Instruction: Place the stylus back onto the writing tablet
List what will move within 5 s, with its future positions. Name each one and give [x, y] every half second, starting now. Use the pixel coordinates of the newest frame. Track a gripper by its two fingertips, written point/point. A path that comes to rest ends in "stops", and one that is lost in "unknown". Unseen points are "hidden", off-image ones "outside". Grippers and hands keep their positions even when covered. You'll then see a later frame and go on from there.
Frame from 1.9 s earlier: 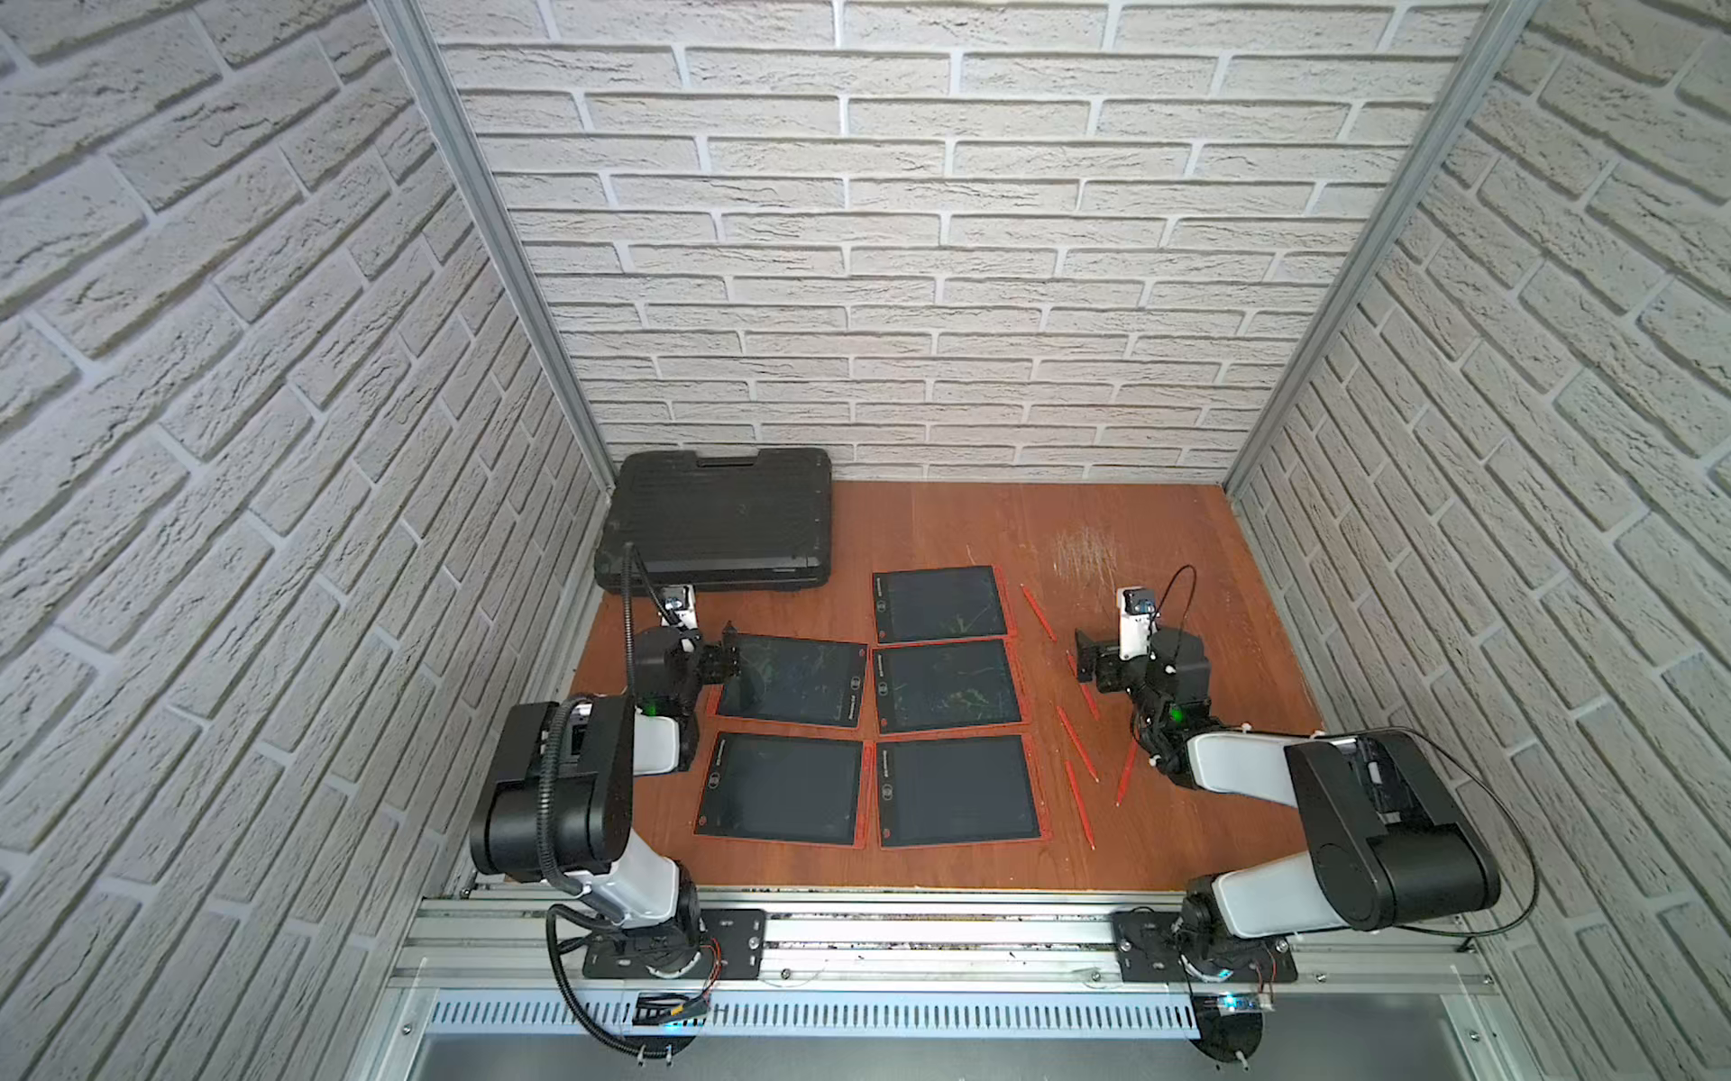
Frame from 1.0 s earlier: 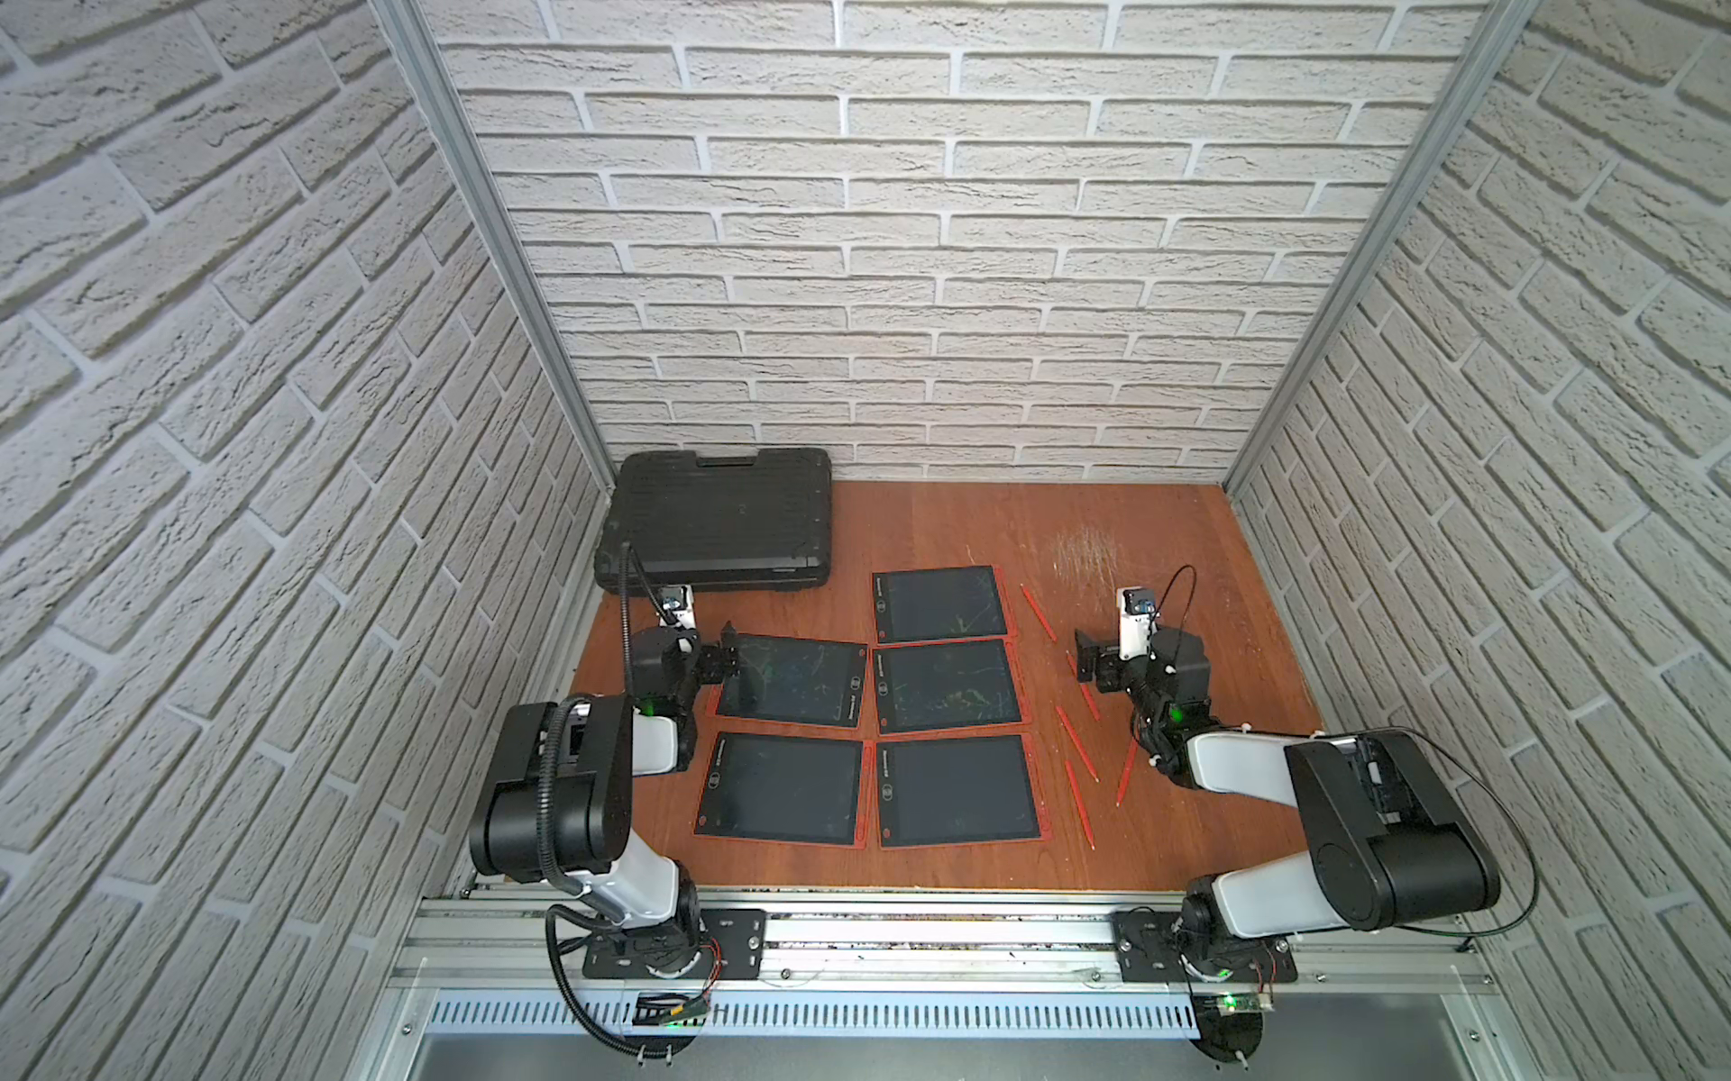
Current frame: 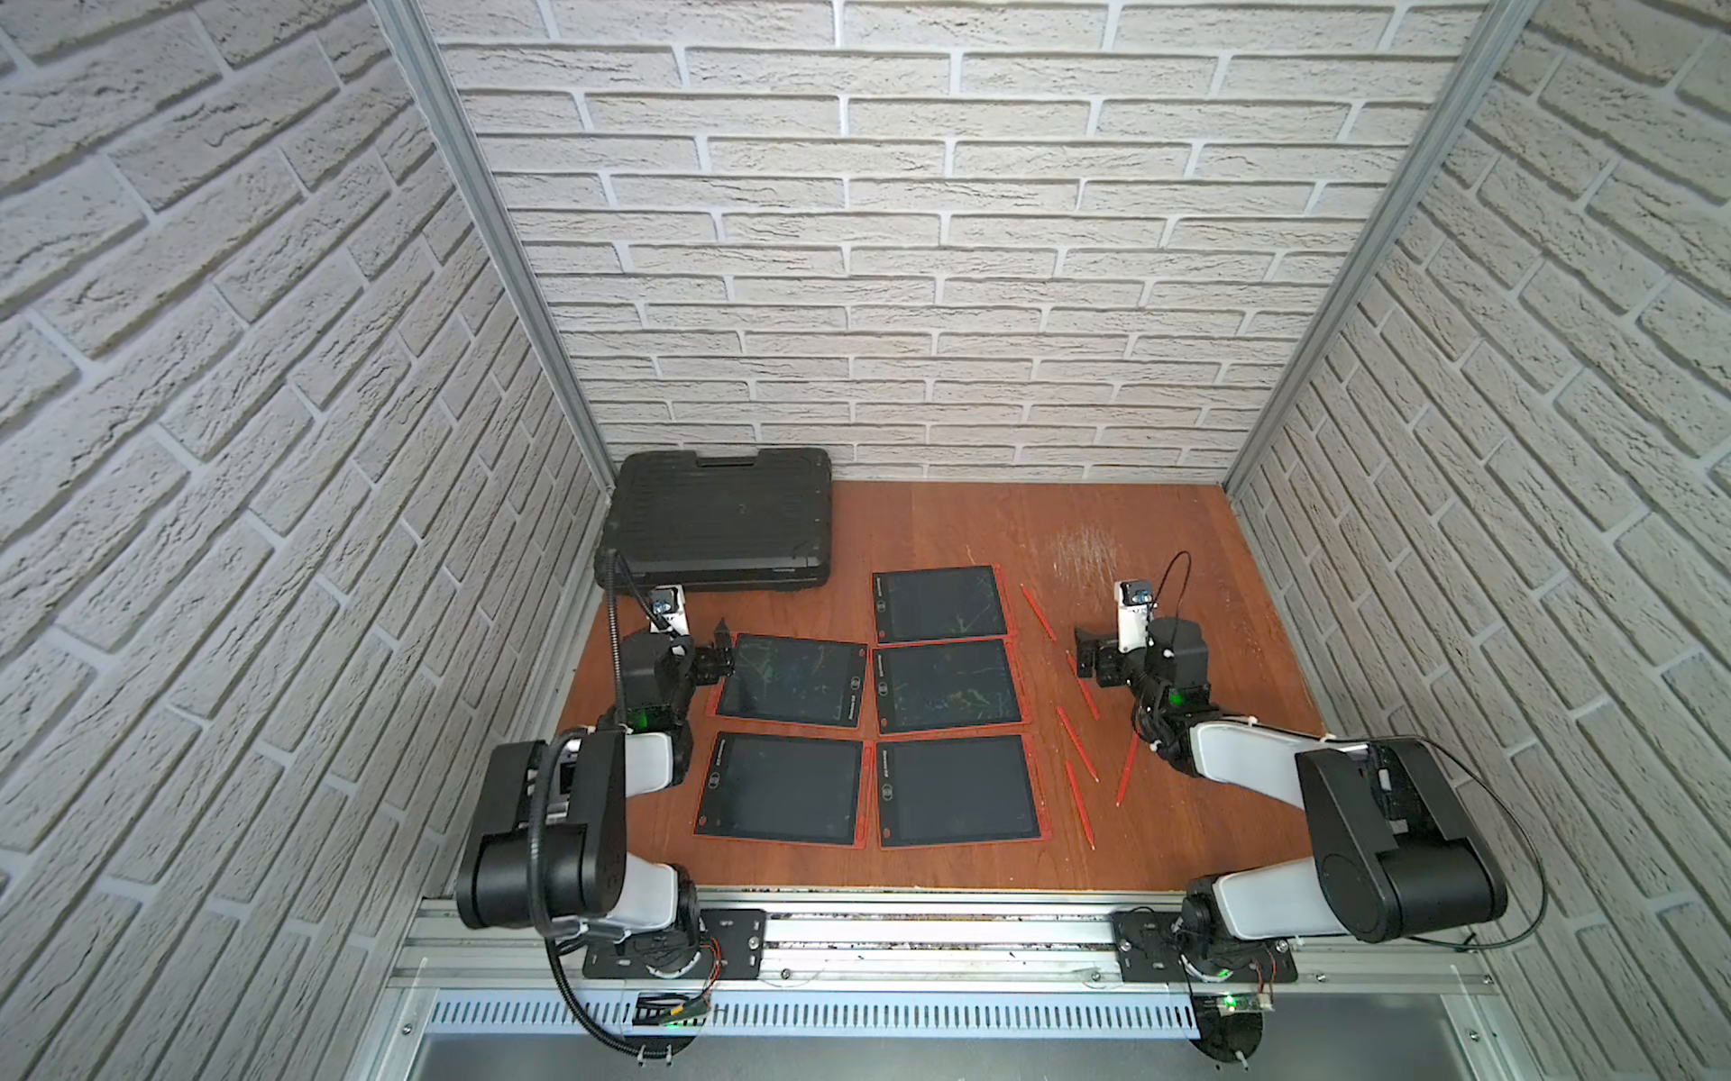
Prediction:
robot's left gripper: [659, 629]/[723, 626] [701, 588]/[768, 592] [809, 576]/[873, 592] [930, 641]/[983, 669] [946, 672]/[1000, 694] [953, 664]/[1007, 688] [951, 671]/[1006, 695] stops
robot's right gripper: [1075, 631]/[1137, 623] [1091, 600]/[1158, 599] [1098, 635]/[1159, 643] [1091, 645]/[1132, 650] [1085, 650]/[1114, 651] [1079, 667]/[1102, 667] [1074, 674]/[1093, 673] stops

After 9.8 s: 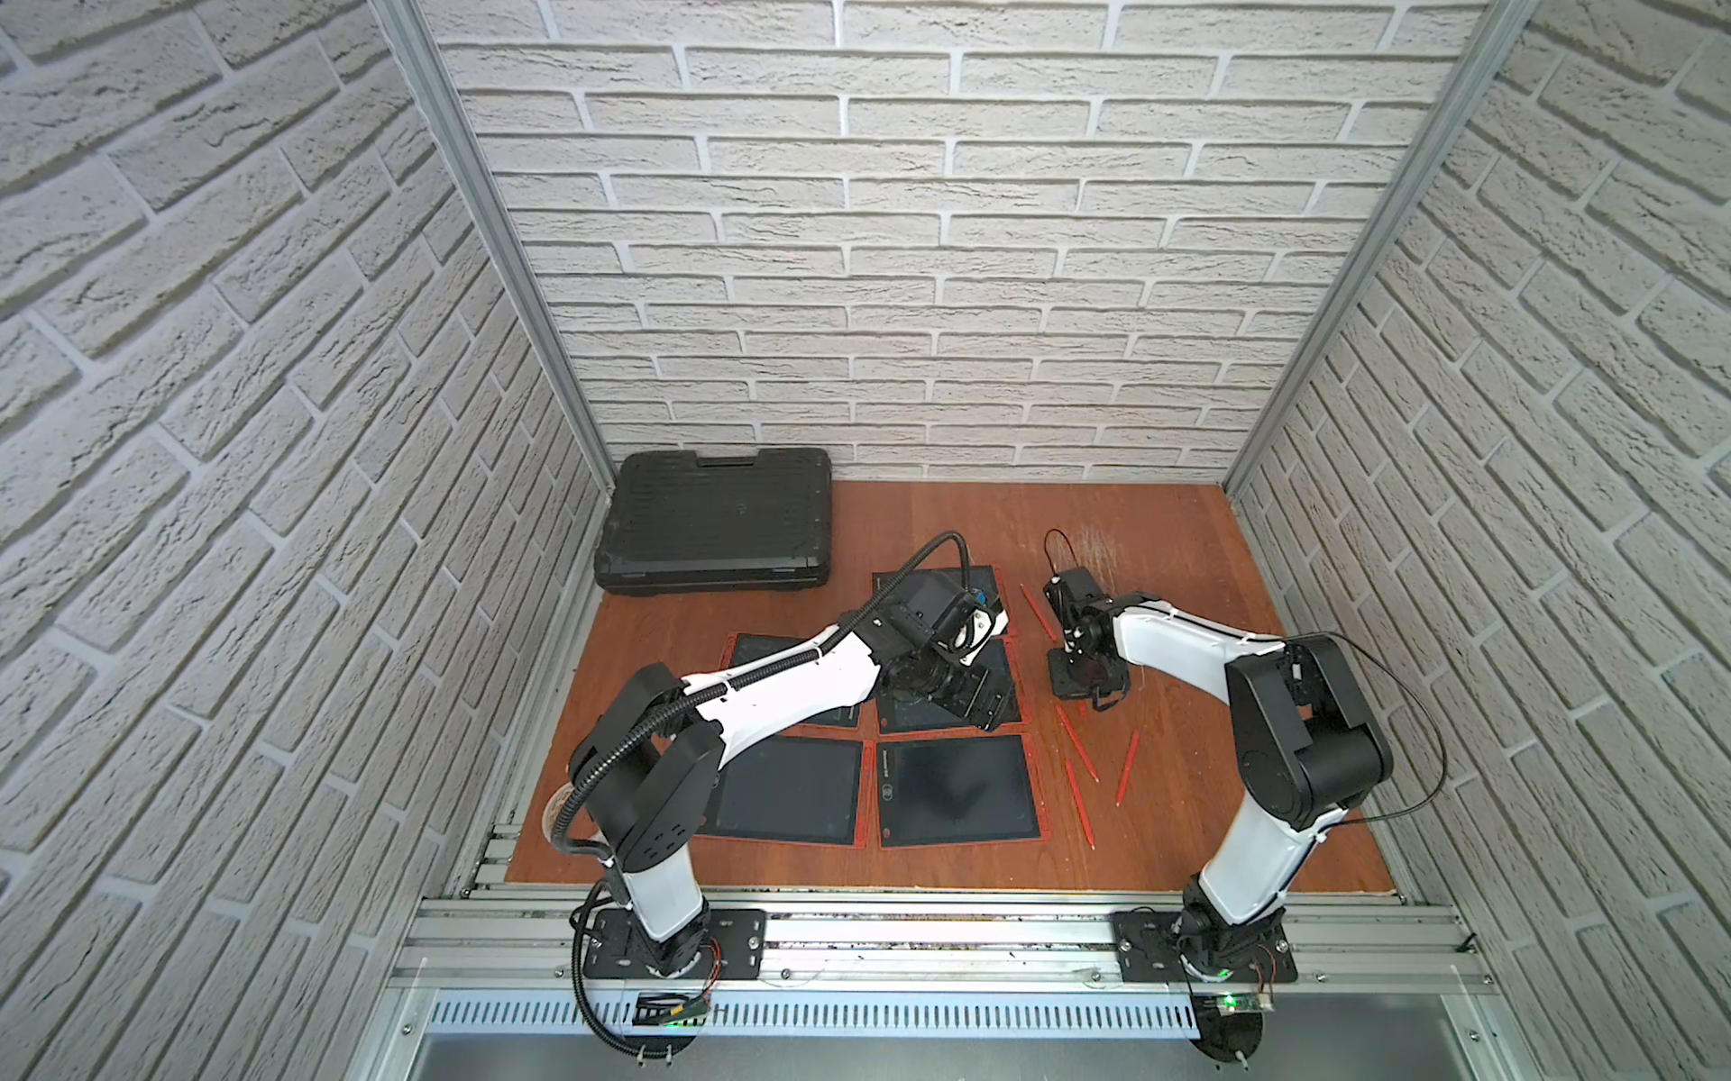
red stylus: [1082, 684] [1082, 684] [1078, 682] [1072, 678] [1055, 672] [1040, 673] [1028, 676] stops
robot's right gripper: [1076, 690]/[1083, 689] [1072, 684]/[1078, 683] [1070, 687]/[1074, 687] [1069, 681]/[1072, 681] [1052, 682]/[1054, 682] [1031, 680]/[1033, 680] [1019, 678]/[1021, 678] [1016, 683]/[1022, 682] [1012, 683]/[1027, 680] stops

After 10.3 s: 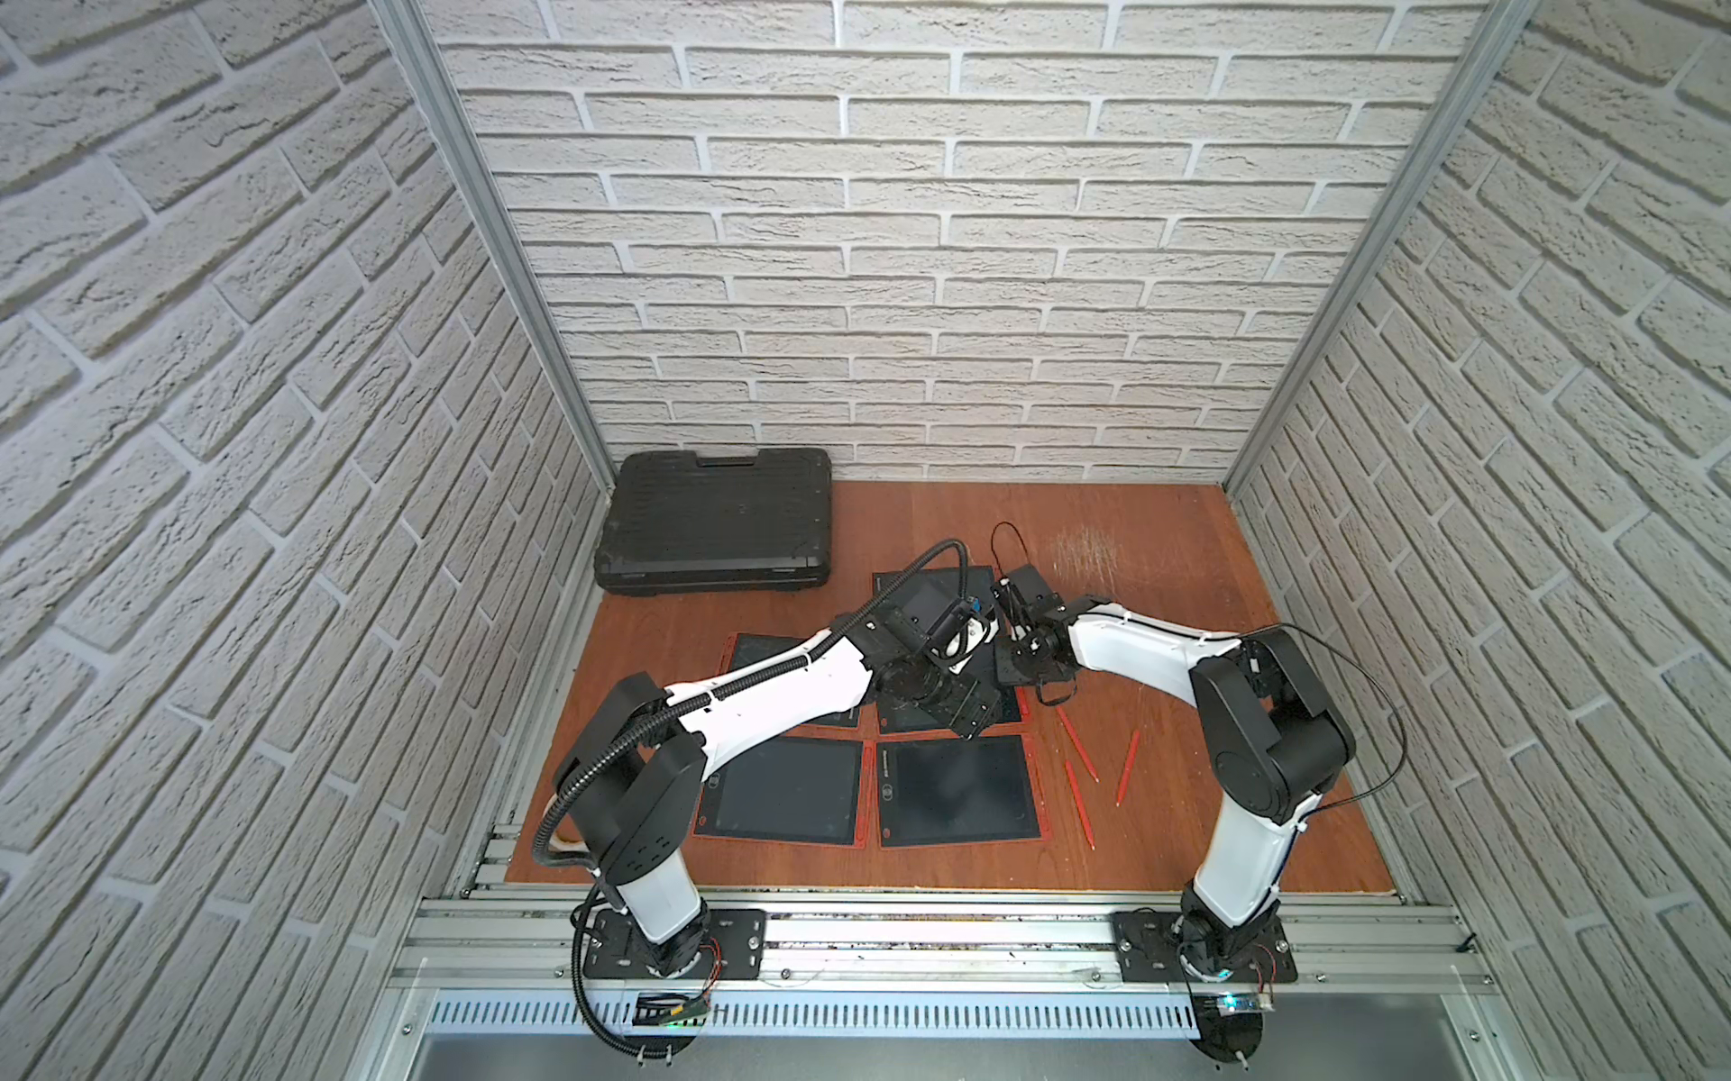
red stylus: [1020, 681] [1017, 678] [1017, 678] [1017, 678] [1017, 678] [1017, 678] [1017, 678] [1017, 678] [1028, 677] [1057, 674] [1085, 670]
black writing tablet with scribbles: [947, 684] [947, 684] [947, 684] [947, 684] [947, 684] [947, 684] [947, 684] [947, 684] [959, 683] [989, 681] [1036, 678]
robot's left gripper: [941, 684]/[994, 720] [935, 671]/[987, 710] [928, 656]/[982, 692] [908, 659]/[967, 687] [865, 659]/[931, 670] [843, 698]/[909, 693] [857, 715]/[921, 704] [867, 714]/[929, 702] [882, 703]/[942, 691] [918, 691]/[977, 681] [964, 671]/[1021, 659]
robot's right gripper: [1014, 673]/[1014, 673] [1003, 667]/[1004, 667] [1003, 671]/[1005, 671] [1004, 685]/[1011, 685] [980, 679]/[1034, 676] [999, 671]/[1059, 668] [1007, 673]/[1069, 670] [1016, 687]/[1079, 685] [1027, 684]/[1093, 686] [1041, 694]/[1107, 698] [1064, 697]/[1130, 707]

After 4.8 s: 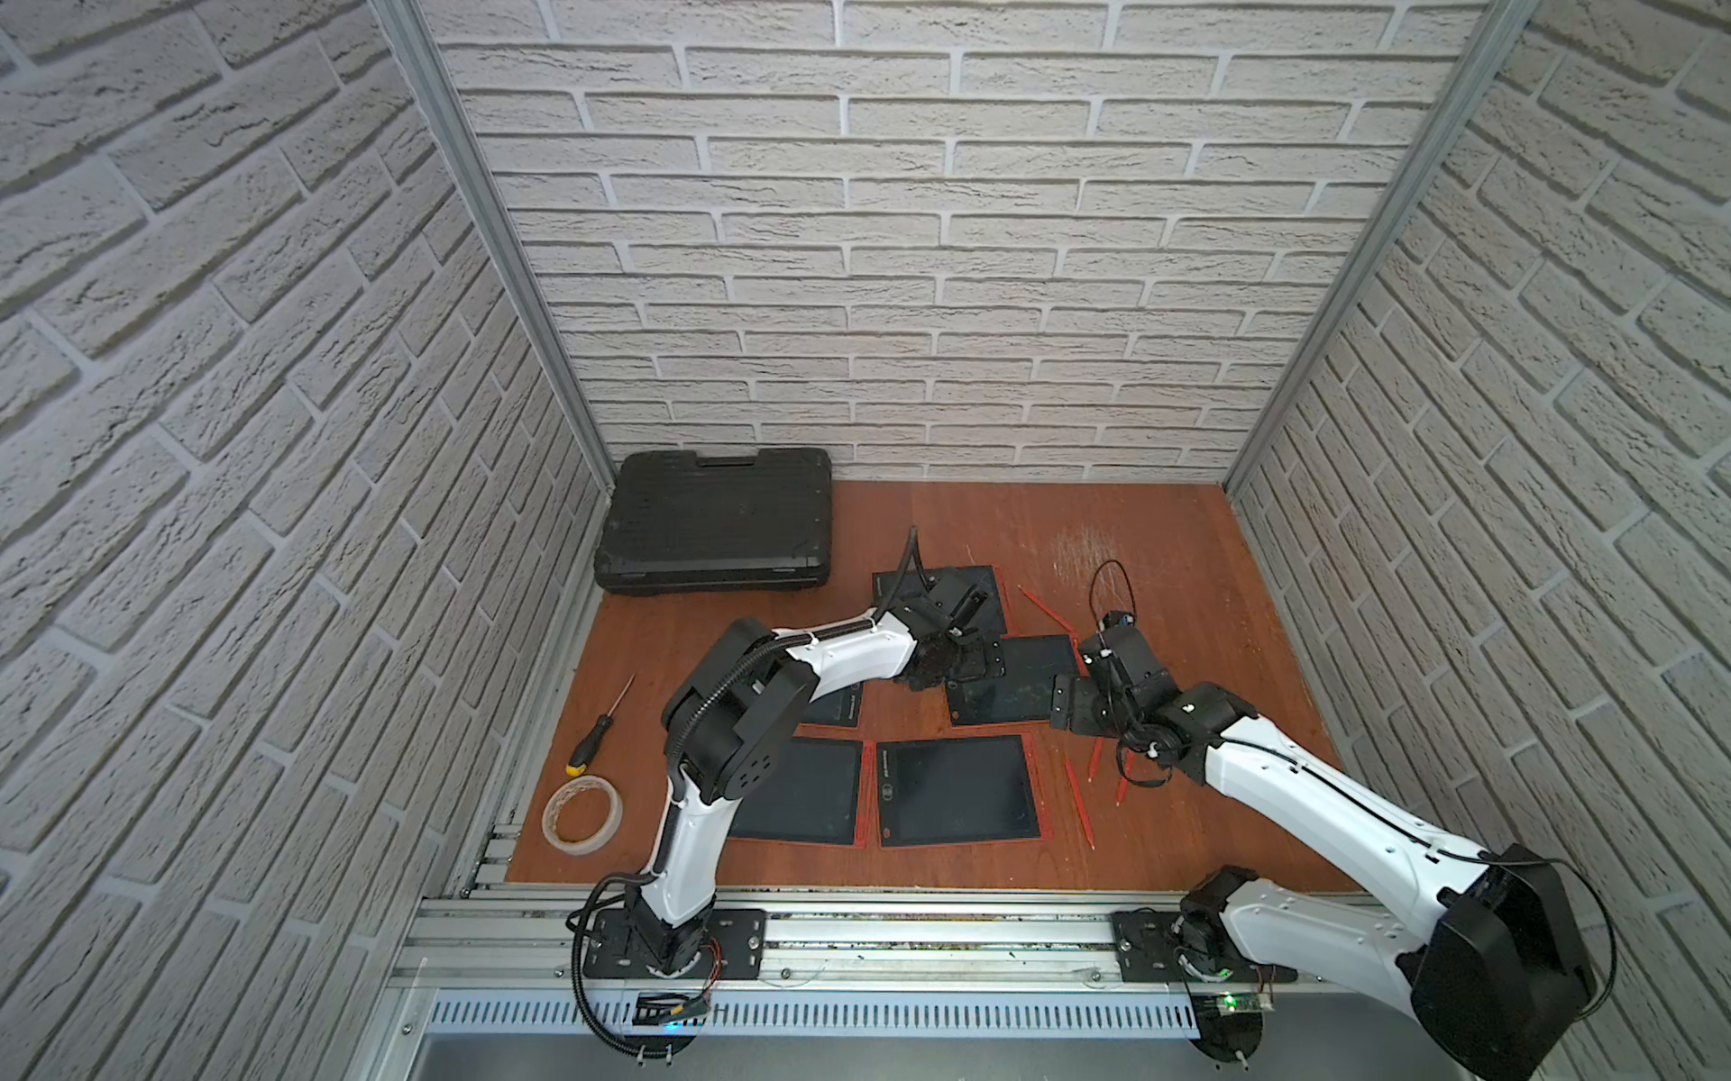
red stylus: [1085, 670] hidden [1179, 684] [1184, 682] [1185, 685] stops
black writing tablet with scribbles: [1014, 678] [1069, 678] [1103, 681] [1111, 679] [1112, 680] [1112, 681] stops
robot's left gripper: [943, 679]/[1001, 667] [997, 663]/[1053, 652] [1039, 654]/[1089, 638] [955, 622]/[1006, 610] [902, 599]/[957, 601] [895, 598]/[950, 604] [890, 586]/[947, 593] stops
robot's right gripper: [1055, 695]/[1122, 703] [1087, 700]/[1153, 714] [1104, 705]/[1168, 723] [1057, 709]/[1113, 721] [991, 700]/[1046, 710] [974, 677]/[1029, 687] [994, 684]/[1052, 693] [978, 678]/[1033, 685] [978, 676]/[1034, 681] [981, 676]/[1038, 680] [991, 680]/[1049, 682]

